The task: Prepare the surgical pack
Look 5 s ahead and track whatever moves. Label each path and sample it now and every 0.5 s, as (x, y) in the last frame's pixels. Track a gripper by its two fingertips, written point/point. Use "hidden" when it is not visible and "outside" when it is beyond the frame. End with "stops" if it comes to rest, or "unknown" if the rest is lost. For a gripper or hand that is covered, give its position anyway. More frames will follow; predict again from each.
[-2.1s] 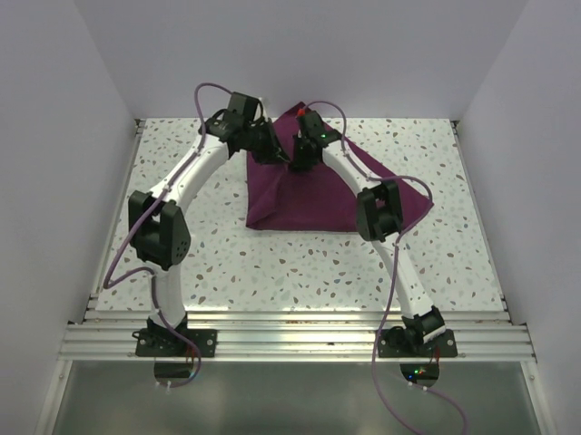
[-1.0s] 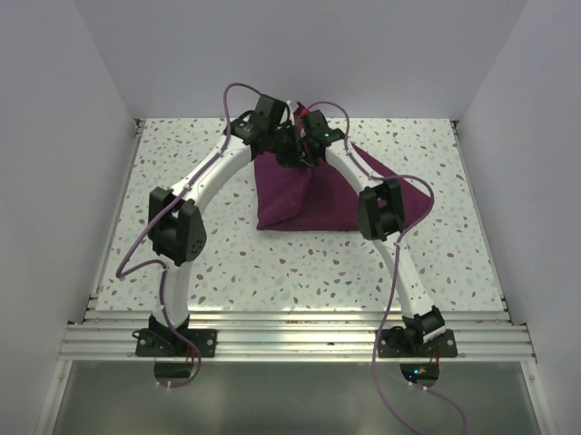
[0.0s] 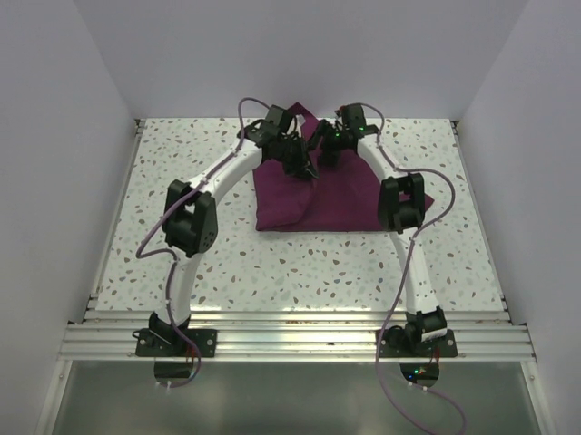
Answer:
purple surgical wrap cloth: (328, 180) (328, 180) (328, 180) (328, 180) (328, 180) (328, 181) (329, 181) (330, 182) (321, 179) (308, 175) (296, 171)
robot's left gripper: (318, 177)/(318, 177) (326, 184)/(326, 184) (324, 190)/(337, 184) (298, 180)/(299, 180) (288, 206)/(288, 206) (270, 195)/(270, 195) (257, 188)/(259, 188) (255, 195)/(257, 194) (255, 194)/(257, 193) (251, 191)/(253, 191) (248, 211)/(249, 211)
robot's right gripper: (302, 152)/(313, 162) (335, 133)/(347, 146) (341, 137)/(354, 150) (323, 158)/(326, 160) (333, 184)/(333, 184) (345, 195)/(347, 196) (392, 185)/(418, 196) (413, 194)/(436, 207) (422, 200)/(431, 205) (412, 190)/(412, 190) (304, 128)/(304, 128)

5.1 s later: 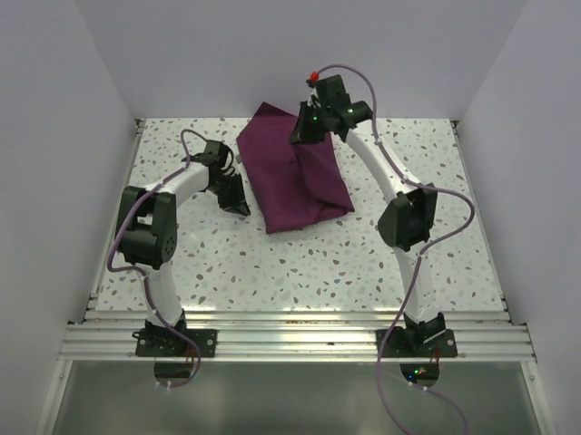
robot's left gripper: (248, 214)/(250, 213) (248, 210)/(250, 210) (247, 211)/(248, 210) (234, 206)/(236, 205) (247, 184)/(249, 183) (269, 188)/(270, 188) (263, 205)/(264, 204) (253, 184)/(258, 181) (232, 182)/(232, 182) (249, 192)/(249, 192) (252, 200)/(252, 200)
robot's right gripper: (291, 141)/(291, 141) (270, 172)/(270, 172) (262, 187)/(262, 187) (258, 195)/(262, 195) (292, 173)/(297, 175) (325, 191)/(325, 191) (331, 208)/(331, 208) (331, 195)/(331, 195) (328, 154)/(328, 154) (322, 173)/(322, 173) (319, 193)/(319, 193)

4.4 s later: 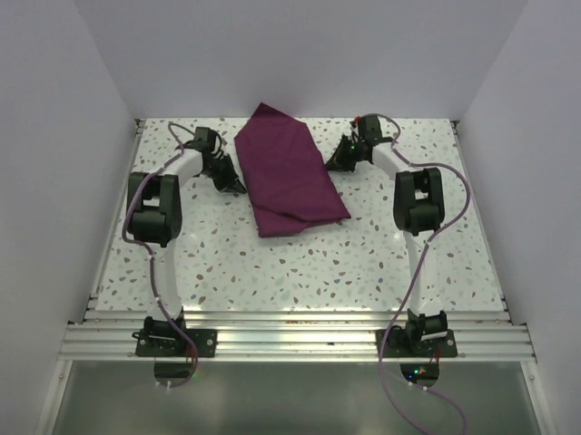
purple surgical wrap cloth: (289, 173) (289, 177) (289, 181) stops
robot's left gripper: (246, 191)/(246, 191) (253, 199)/(253, 199) (229, 178)/(230, 178) (262, 167)/(262, 167) (262, 180)/(262, 180) (261, 165)/(261, 165) (255, 161)/(256, 159) (254, 146)/(256, 142) (250, 146)/(252, 142) (236, 147)/(241, 139) (244, 148)/(249, 141)
robot's right gripper: (324, 169)/(324, 169) (319, 191)/(319, 191) (328, 160)/(328, 160) (309, 168)/(309, 168) (308, 167)/(308, 167) (306, 157)/(306, 157) (305, 161)/(305, 161) (306, 148)/(306, 148) (310, 148)/(310, 149) (323, 138)/(328, 146) (310, 139)/(316, 147)

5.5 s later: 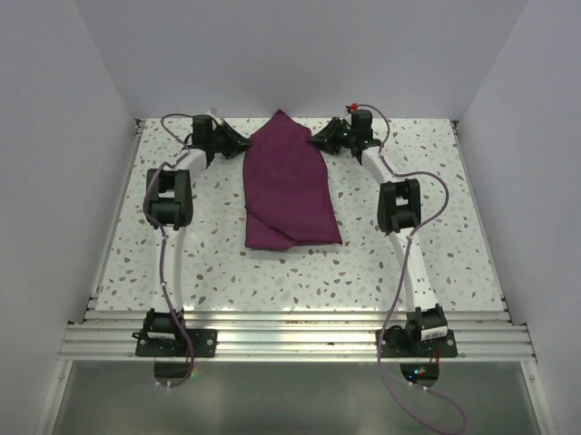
purple surgical wrap cloth: (289, 186) (289, 186) (288, 182) (289, 194) (290, 207) (291, 216) (292, 221) stops
robot's left gripper: (249, 147)/(252, 144) (252, 143)/(252, 143) (249, 134)/(249, 134) (249, 153)/(249, 153) (250, 176)/(250, 176) (248, 197)/(248, 197) (248, 214)/(252, 212) (245, 215)/(252, 211) (243, 217)/(251, 214) (242, 221)/(250, 217) (216, 209)/(225, 205)
robot's right gripper: (308, 142)/(311, 146) (310, 144)/(310, 144) (311, 133)/(311, 133) (316, 152)/(316, 152) (320, 172)/(320, 172) (323, 193)/(323, 193) (325, 204)/(328, 207) (309, 147)/(325, 151) (278, 177)/(291, 180) (277, 179)/(279, 179) (281, 175)/(281, 175)

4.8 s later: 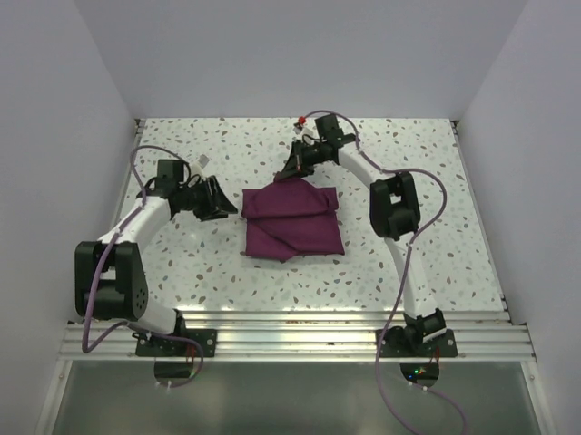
purple surgical wrap cloth: (292, 221) (292, 223) (292, 225) (293, 227) (293, 231) (295, 239) (297, 243) (297, 245) (297, 245) (295, 242) (285, 230)
robot's left gripper: (228, 214)/(237, 211) (215, 214)/(224, 210) (216, 218)/(225, 213) (217, 219)/(225, 214) (223, 221)/(223, 220) (227, 235)/(227, 235) (227, 228)/(227, 228) (226, 224)/(226, 224) (229, 217)/(231, 216) (227, 215)/(230, 215) (233, 212)/(236, 211)
robot's right gripper: (279, 179)/(279, 179) (271, 191)/(271, 191) (288, 235)/(288, 235) (296, 252)/(296, 252) (296, 259)/(296, 259) (299, 276)/(299, 276) (305, 288)/(307, 288) (305, 285)/(324, 282) (338, 288)/(338, 288) (330, 276)/(330, 276) (321, 249)/(321, 249)

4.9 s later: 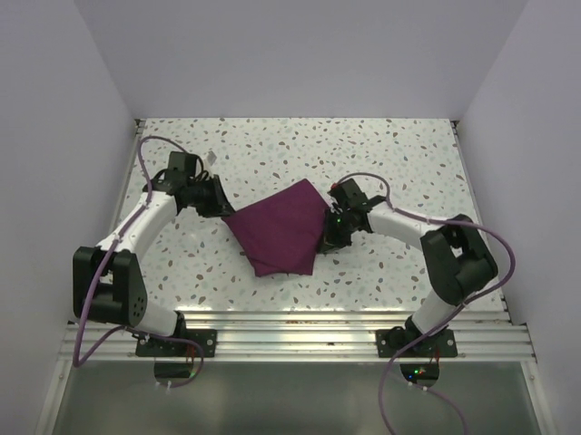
robot's left gripper: (232, 213)/(234, 212) (252, 213)/(255, 212) (255, 228)/(257, 227) (252, 229)/(255, 229) (251, 248)/(254, 247) (271, 249)/(282, 255) (268, 253)/(287, 272) (270, 252)/(286, 271) (271, 253)/(278, 261) (278, 254)/(278, 254) (282, 249)/(282, 249)
robot's right gripper: (320, 250)/(320, 250) (320, 177)/(320, 177) (289, 202)/(289, 202) (295, 203)/(295, 203) (317, 223)/(317, 223) (321, 209)/(343, 220) (327, 232)/(349, 245) (326, 245)/(347, 259) (312, 255)/(331, 267) (318, 257)/(323, 262) (316, 253)/(317, 255)

